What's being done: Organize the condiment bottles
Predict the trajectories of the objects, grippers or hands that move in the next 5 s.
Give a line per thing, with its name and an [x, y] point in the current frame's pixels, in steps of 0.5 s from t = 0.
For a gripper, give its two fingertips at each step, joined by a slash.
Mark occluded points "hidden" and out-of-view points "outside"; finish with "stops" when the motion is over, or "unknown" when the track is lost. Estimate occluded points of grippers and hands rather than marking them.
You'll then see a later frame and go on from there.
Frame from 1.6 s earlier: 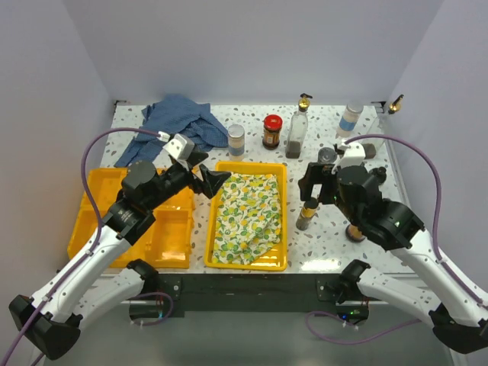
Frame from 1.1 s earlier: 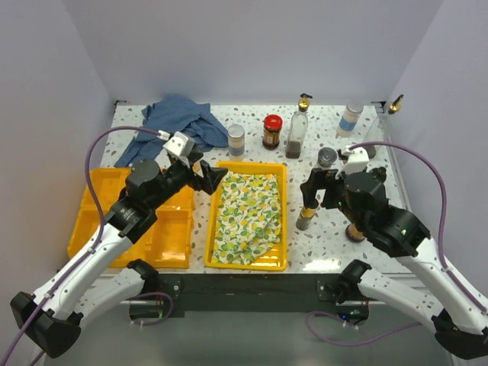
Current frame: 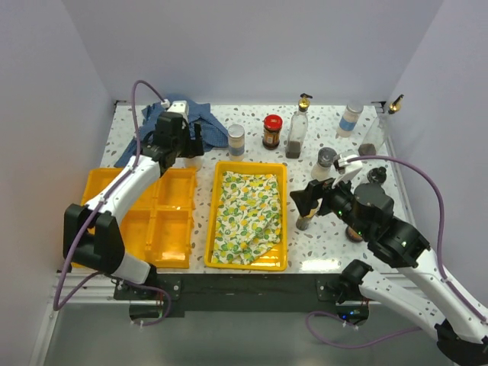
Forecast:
black-capped bottle of white powder: [191, 156] [191, 156] [191, 156] [189, 155] [184, 153] [188, 155] [188, 155] [179, 149] hidden hidden hidden
robot's left gripper: [176, 146]/[201, 145] [180, 150]/[201, 150] [182, 145]/[198, 145] [179, 146]/[195, 145] [175, 143]/[191, 141] [179, 146]/[195, 145] [179, 148]/[197, 147] [173, 145]/[189, 143] [132, 140]/[146, 130] [81, 193]/[88, 175] [71, 222]/[73, 203]
robot's right gripper: [290, 191]/[315, 182] [290, 192]/[314, 183] [292, 195]/[316, 186] [298, 195]/[322, 187] [302, 196]/[325, 188] [303, 195]/[326, 188] [303, 195]/[326, 188] [306, 196]/[329, 188] [307, 195]/[330, 188] stops

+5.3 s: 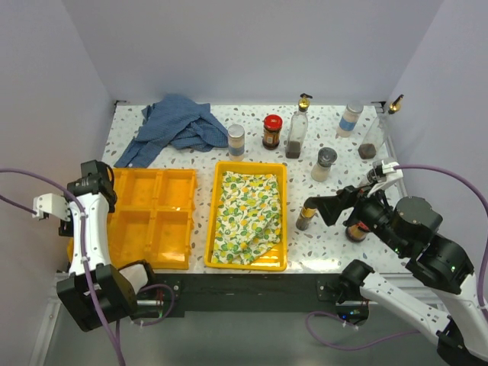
black-capped bottle of brown spice: [372, 181] [372, 181] [372, 181] [372, 181] [372, 181] [372, 181] [372, 181] [372, 181] [370, 180] [363, 173] [345, 151]
robot's left gripper: [81, 238]/[80, 220] [82, 245]/[80, 229] [81, 250]/[79, 224] [72, 226]/[74, 197] [70, 205]/[74, 174] [144, 151]/[165, 139] [206, 165]/[227, 172] [194, 160]/[218, 166] [183, 156]/[209, 160] [181, 155]/[206, 159] [167, 153]/[194, 154]
robot's right gripper: [312, 196]/[335, 189] [312, 197]/[335, 191] [315, 198]/[337, 192] [311, 201]/[334, 196] [315, 195]/[342, 198] [313, 178]/[342, 181] [355, 169]/[381, 180] [364, 171]/[386, 183] [365, 170]/[384, 180] [362, 167]/[378, 174] [341, 138]/[360, 142]

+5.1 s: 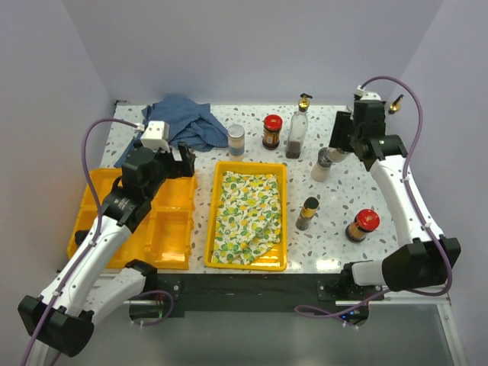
black-capped bottle of brown spice: [342, 148] [277, 149] [211, 163] hidden hidden hidden hidden [204, 156] stops
robot's left gripper: [166, 153]/[194, 154] [154, 155]/[182, 153] [123, 162]/[151, 152] [117, 166]/[144, 154] [116, 165]/[143, 153] [116, 165]/[143, 153] [117, 164]/[144, 153] [127, 161]/[155, 151] [163, 139]/[192, 139] [185, 143]/[210, 146] [192, 146]/[213, 149]
robot's right gripper: [335, 139]/[355, 143] [272, 142]/[292, 138] [205, 159]/[223, 150] [186, 145]/[202, 135] [191, 147]/[206, 138] [195, 150]/[210, 142] [193, 152]/[211, 143] [199, 144]/[224, 132] [256, 184]/[280, 171] [278, 194]/[303, 181] [278, 196]/[303, 183]

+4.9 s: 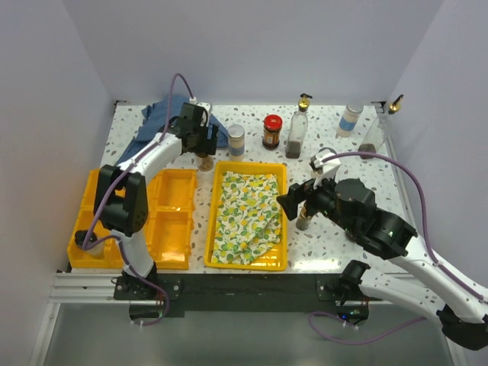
black-capped bottle of brown spice: [204, 156] [203, 156] [203, 156] [186, 146] [126, 162] [95, 198] hidden hidden hidden hidden hidden
robot's left gripper: [191, 146]/[213, 149] [193, 146]/[210, 148] [195, 145]/[209, 147] [177, 137]/[193, 135] [109, 158]/[120, 143] [79, 203]/[85, 185] [77, 217]/[80, 199] [83, 220]/[86, 202] [84, 222]/[89, 199] [83, 201]/[93, 173] [145, 148]/[169, 137]

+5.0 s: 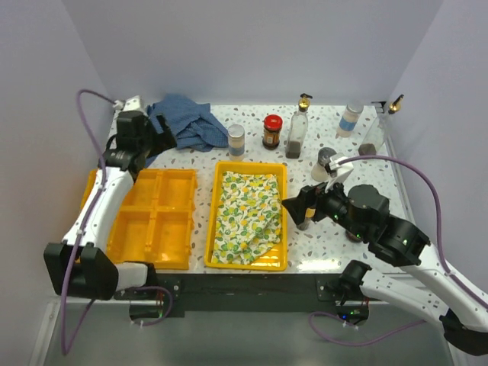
silver-lidded shaker with blue label: [236, 142] [236, 142] [236, 142] [234, 142] [226, 142] hidden hidden hidden [101, 172] stops
robot's left gripper: [150, 146]/[174, 136] [216, 124]/[240, 130] [223, 127]/[245, 135] [229, 132]/[243, 137] [220, 133]/[236, 138] [161, 131]/[180, 128] [80, 159]/[96, 146] [81, 164]/[95, 151] [88, 172]/[101, 160] [86, 172]/[104, 157] [90, 137]/[113, 118]
robot's right gripper: [282, 200]/[306, 188] [285, 200]/[309, 189] [284, 199]/[309, 187] [290, 194]/[317, 182] [296, 194]/[323, 182] [297, 195]/[324, 185] [296, 198]/[322, 187] stops

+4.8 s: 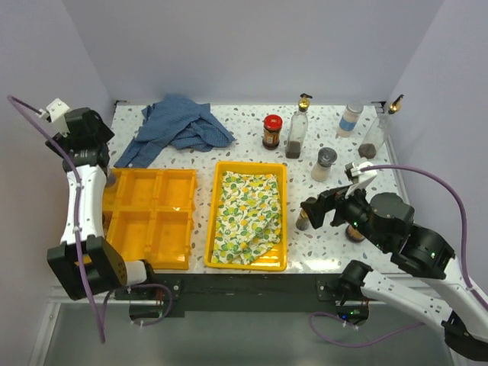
robot's left gripper: [75, 152]/[97, 132] [170, 134]/[191, 129] [233, 163]/[249, 175] [225, 161]/[244, 173] [221, 158]/[241, 169] [217, 156]/[238, 167] stops
robot's right gripper: [301, 201]/[327, 190] [296, 197]/[325, 191] [317, 143]/[349, 147] [332, 97]/[356, 102] [336, 96]/[356, 101] [339, 100]/[358, 106] [339, 102]/[358, 107] [341, 100]/[362, 105] [345, 100]/[366, 106] [346, 100]/[366, 107] [343, 106]/[363, 112]

